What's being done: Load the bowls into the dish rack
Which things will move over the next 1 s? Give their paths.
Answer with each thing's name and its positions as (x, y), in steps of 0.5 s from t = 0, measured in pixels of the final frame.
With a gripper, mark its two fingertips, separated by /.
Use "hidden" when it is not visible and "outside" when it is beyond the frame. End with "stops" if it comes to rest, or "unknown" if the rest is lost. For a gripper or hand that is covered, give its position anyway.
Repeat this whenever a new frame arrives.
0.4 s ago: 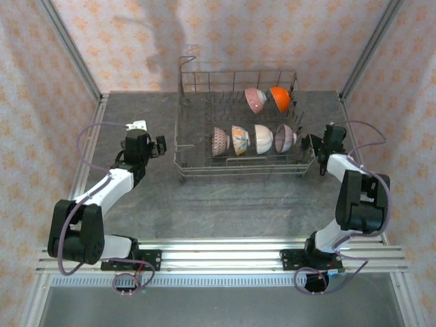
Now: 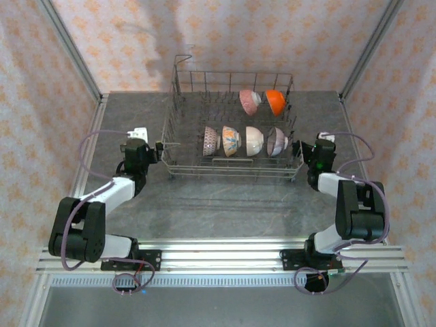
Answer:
robot's left gripper: (132, 144)/(157, 143) (129, 151)/(153, 150) (132, 153)/(156, 153)

